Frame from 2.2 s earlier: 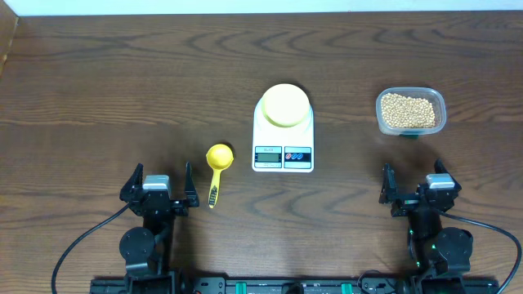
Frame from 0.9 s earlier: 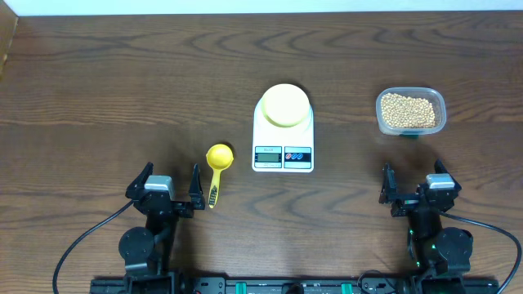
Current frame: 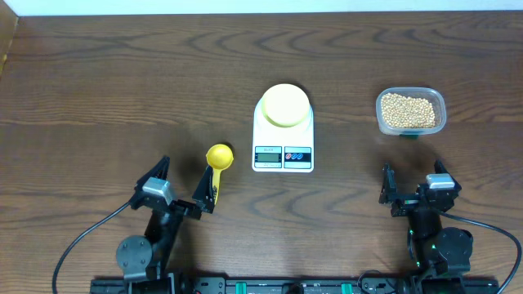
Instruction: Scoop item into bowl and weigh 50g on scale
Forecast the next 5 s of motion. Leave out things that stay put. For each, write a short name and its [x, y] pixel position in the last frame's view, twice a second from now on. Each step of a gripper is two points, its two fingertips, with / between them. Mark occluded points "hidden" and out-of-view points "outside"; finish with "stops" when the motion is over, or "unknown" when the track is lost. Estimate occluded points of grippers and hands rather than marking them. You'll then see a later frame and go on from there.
robot's left gripper: [169, 157]/[209, 168] [151, 155]/[197, 162] [174, 163]/[211, 156] [185, 184]/[218, 172] [196, 188]/[226, 179] [202, 186]/[228, 179] [213, 183]/[234, 180] [213, 183]/[228, 180] [219, 181]/[230, 179] [222, 180]/[227, 179] [225, 180]/[226, 179]

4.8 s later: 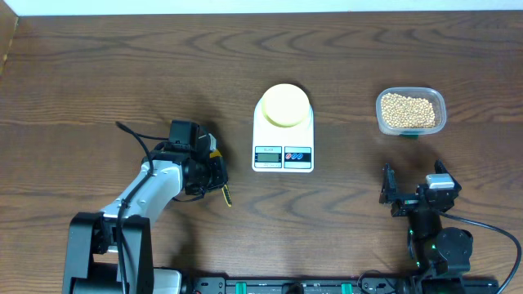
yellow measuring scoop: [217, 168] [221, 169] [232, 151] [235, 139] [218, 149] [214, 148] [206, 161] [201, 170] [199, 169] [205, 158] [218, 135]
robot's left gripper: [224, 180]/[226, 179] [231, 179]/[232, 178] [229, 155]/[230, 155] [227, 140]/[228, 140] [212, 151]/[213, 150] [211, 149]/[212, 148] [220, 167]/[221, 166] [213, 177]/[216, 174] [209, 178]/[216, 171] [210, 174]/[211, 173] [225, 137]/[226, 137]
robot's right gripper: [387, 165]/[433, 162] [387, 165]/[433, 162] [387, 165]/[433, 162] [387, 165]/[433, 162] [386, 165]/[432, 162] [384, 163]/[413, 166] [375, 166]/[400, 167] [375, 167]/[399, 167] [375, 167]/[399, 167] [375, 167]/[399, 167] [367, 172]/[391, 164]

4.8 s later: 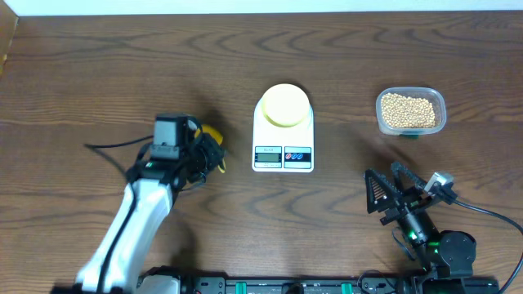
yellow measuring scoop: [212, 143] [226, 122] [252, 94] [285, 84] [308, 93] [314, 97] stops
robot's left gripper: [221, 151]/[222, 151] [232, 132]/[233, 131] [267, 103]/[268, 102] [300, 97]/[301, 97] [318, 108]/[319, 108] [324, 113]/[325, 113] stops
robot's right gripper: [368, 171]/[392, 165] [361, 168]/[384, 157] [350, 137]/[358, 136] [334, 139]/[331, 142] [323, 143]/[320, 146] [322, 143]/[320, 145] [322, 143]/[320, 144] [322, 143]/[320, 144] [322, 143]/[320, 145] [317, 147]/[315, 148] [317, 146]/[317, 146]

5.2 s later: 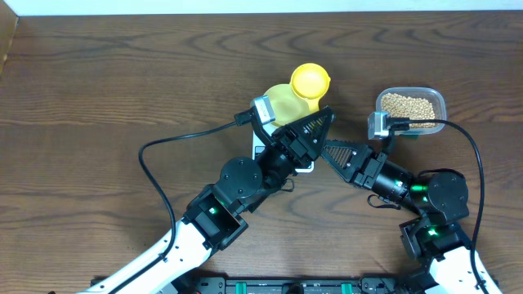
yellow measuring scoop: [313, 95] [312, 102] [309, 119] [305, 134] [298, 146] [293, 152] [291, 154] [289, 156] [291, 149] [290, 144] [290, 142]
robot's left gripper: [320, 114]/[329, 111] [303, 107]/[326, 109] [266, 116]/[288, 114] [271, 134]/[293, 136] [270, 149]/[288, 147] [275, 147]/[290, 145] [274, 146]/[284, 144] [276, 144]/[279, 143] stops
robot's right gripper: [317, 144]/[317, 144] [317, 148]/[317, 148] [319, 162]/[319, 162] [318, 173]/[318, 173] [318, 179]/[318, 179] [314, 190]/[314, 190] [315, 190]/[315, 190] [315, 191]/[315, 191] [308, 193]/[320, 179] [308, 171]/[319, 164] [310, 160]/[317, 156]

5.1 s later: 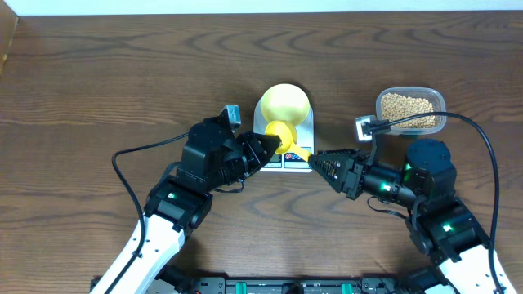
yellow measuring scoop: [290, 142] [290, 142] [290, 141] [290, 141] [290, 141] [290, 141] [300, 136] [316, 129] [377, 118] [379, 114] [398, 104]
robot's left gripper: [278, 140]/[279, 140] [278, 140]/[279, 140] [278, 140]/[279, 140] [278, 140]/[279, 140] [278, 140]/[279, 140] [278, 140]/[279, 140] [274, 145]/[283, 136] [270, 151]/[283, 142] [256, 172]/[274, 168] [215, 155]/[249, 152] [234, 153]/[235, 153]
robot's right gripper: [310, 159]/[317, 156] [311, 156]/[316, 154] [311, 155]/[315, 153] [308, 155]/[312, 154] [307, 157]/[310, 156] [309, 155]/[309, 155] [313, 150]/[313, 150] [333, 143]/[333, 143] [387, 130]/[387, 130] [389, 124]/[389, 124] [395, 108]/[395, 108]

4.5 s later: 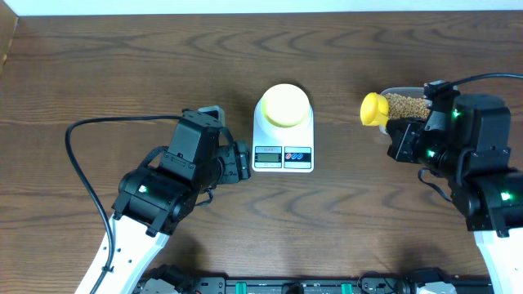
yellow measuring scoop: [379, 114] [398, 104] [418, 93] [432, 87] [428, 100] [422, 109] stops
robot's left gripper: [215, 155]/[249, 152] [234, 153]/[235, 153] [255, 145]/[257, 145] [253, 144]/[262, 147] [252, 148]/[260, 150] [252, 148]/[260, 150] [251, 148]/[260, 151] [252, 148]/[260, 151] [256, 150]/[263, 152] [271, 167]/[273, 167] [263, 172]/[264, 173]
robot's right gripper: [389, 124]/[389, 124] [395, 108]/[395, 108] [417, 93]/[417, 93] [437, 95]/[437, 95] [429, 108]/[429, 108] [430, 110]/[430, 110] [427, 113]/[427, 113] stops

